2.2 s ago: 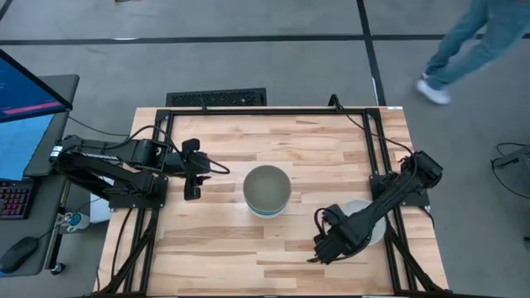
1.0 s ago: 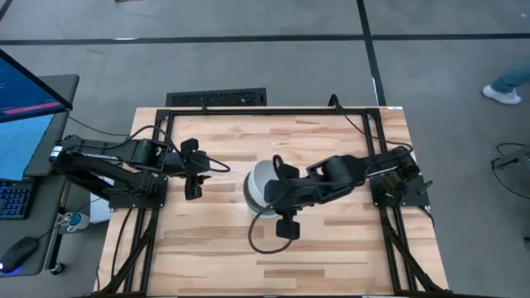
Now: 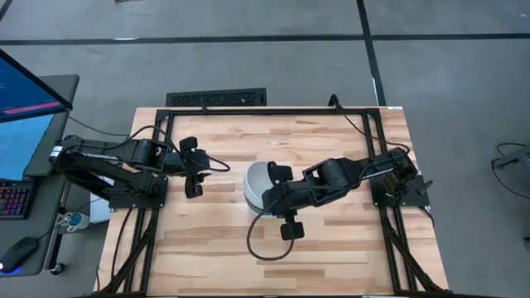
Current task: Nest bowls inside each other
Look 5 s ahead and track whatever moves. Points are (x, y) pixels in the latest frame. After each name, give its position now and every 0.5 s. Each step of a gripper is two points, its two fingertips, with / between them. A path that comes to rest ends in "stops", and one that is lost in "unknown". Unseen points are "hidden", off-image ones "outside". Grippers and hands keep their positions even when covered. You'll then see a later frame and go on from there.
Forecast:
white bowl: (267, 185) (270, 180) (269, 181) (267, 181) (267, 181) (269, 179) (269, 180) (268, 185) (266, 185) (265, 180) (264, 174)
robot's right gripper: (270, 211)/(269, 208) (283, 202)/(282, 200) (285, 196)/(283, 194) (284, 199)/(282, 197) (284, 202)/(282, 199) (285, 199)/(283, 197) (288, 200)/(286, 198) (286, 202)/(281, 197) (285, 197)/(278, 185) (284, 192)/(283, 190) (283, 192)/(281, 190)

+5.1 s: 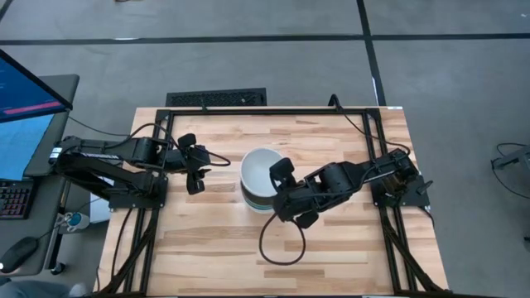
robot's left gripper: (209, 161)/(211, 169) (209, 161)/(211, 169) (209, 161)/(211, 169) (209, 161)/(211, 169) (209, 161)/(211, 169) (209, 161)/(211, 169) (215, 175)/(215, 183) (174, 148)/(168, 160) (140, 154)/(135, 165) (184, 148)/(184, 156) (198, 149)/(199, 156)
robot's right gripper: (280, 193)/(279, 191) (277, 196)/(276, 194) (283, 195)/(282, 193) (282, 199)/(281, 197) (283, 199)/(281, 195) (284, 196)/(277, 180) (276, 163)/(279, 144) (345, 184)/(338, 152) (330, 177)/(332, 151) (342, 161)/(345, 144) (337, 165)/(340, 150)

